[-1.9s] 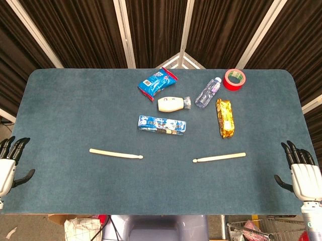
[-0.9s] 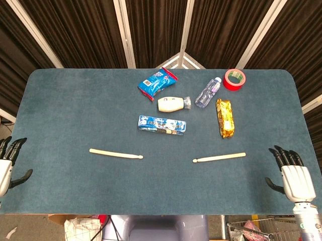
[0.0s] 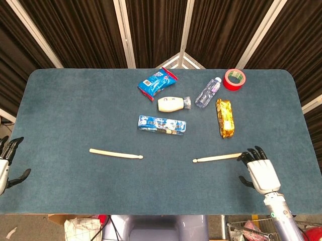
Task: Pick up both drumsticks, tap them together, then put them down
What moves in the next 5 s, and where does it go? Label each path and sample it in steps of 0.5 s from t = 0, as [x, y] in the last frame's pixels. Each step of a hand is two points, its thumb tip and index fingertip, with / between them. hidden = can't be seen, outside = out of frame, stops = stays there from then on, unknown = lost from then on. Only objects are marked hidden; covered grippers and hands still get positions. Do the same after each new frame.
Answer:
left robot hand: [30, 169]/[23, 138] [28, 169]/[21, 137] [29, 169]/[22, 137] [30, 169]/[23, 138] [31, 169]/[25, 138] [32, 169]/[27, 138] [33, 169]/[28, 139] stops
right robot hand: [240, 177]/[237, 160] [232, 170]/[228, 154] [232, 166]/[228, 152] [234, 164]/[230, 150] [234, 162]/[230, 148] [234, 161]/[230, 148] [235, 161]/[231, 148] [235, 161]/[231, 149] [234, 160]/[231, 152] stops

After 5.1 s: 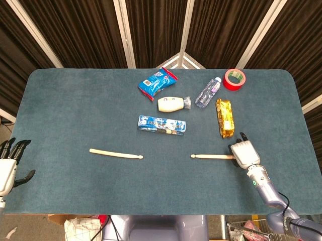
wooden drumstick: [218, 157] [213, 155] [211, 150] [207, 144] [206, 137] [207, 137] [210, 137] [214, 136] [216, 135] stops
left robot hand: [34, 170]/[30, 141] [34, 170]/[30, 141] [38, 171]/[35, 141] [51, 161]/[50, 134] [73, 157]/[78, 137] [90, 158]/[94, 145] [99, 156]/[103, 148] [101, 156]/[104, 150] [103, 159]/[106, 152] [102, 160]/[105, 153] [100, 158]/[104, 152]
right robot hand: [232, 160]/[231, 153] [228, 159]/[227, 153] [225, 155]/[226, 149] [223, 149]/[223, 143] [222, 143]/[222, 136] [223, 143]/[224, 137] [226, 143]/[227, 137] [229, 142]/[230, 136] [231, 141]/[232, 135] stops

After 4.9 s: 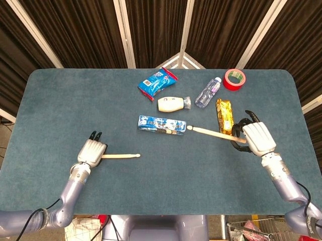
wooden drumstick: [114, 156] [111, 153] [114, 150] [118, 144] [123, 137] [132, 138] [145, 138] [152, 136] [153, 136] [151, 135] [132, 137]
wooden drumstick: [217, 134] [217, 134] [217, 133] [216, 131] [209, 127] [192, 129] [177, 130] [164, 132] [163, 132] [166, 130] [187, 129]
left robot hand: [101, 159]/[104, 153] [99, 156]/[103, 150] [100, 153]/[104, 146] [104, 148]/[106, 142] [110, 143]/[111, 137] [122, 144]/[121, 138] [133, 144]/[133, 138] [142, 143]/[141, 137] [143, 142]/[142, 136] [142, 141]/[141, 135] [122, 142]/[121, 136]
right robot hand: [231, 141]/[233, 135] [232, 141]/[234, 135] [232, 140]/[234, 135] [231, 140]/[233, 134] [224, 136]/[226, 130] [209, 137]/[210, 131] [195, 138]/[195, 132] [181, 140]/[182, 134] [181, 141]/[182, 134] [183, 139]/[184, 132] [204, 138]/[205, 131]

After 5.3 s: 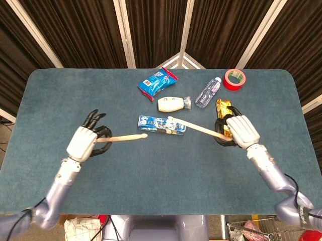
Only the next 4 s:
wooden drumstick: [121, 138] [101, 148] [102, 154] [105, 155] [104, 155] [106, 154] stops
wooden drumstick: [200, 129] [214, 147] [218, 153] [221, 159] [222, 164] stops
left robot hand: [110, 143]/[110, 137] [86, 153]/[88, 147] [87, 158]/[90, 152] [90, 159]/[93, 153] [90, 159]/[93, 153] [92, 159]/[96, 151] [92, 158]/[99, 146] [76, 164]/[82, 142] [52, 173]/[54, 146]
right robot hand: [216, 138]/[217, 131] [229, 154]/[229, 148] [232, 159]/[232, 153] [238, 162]/[236, 153] [241, 161]/[236, 144] [244, 156]/[239, 138] [246, 153]/[243, 132] [252, 157]/[252, 129] [258, 165]/[261, 133]

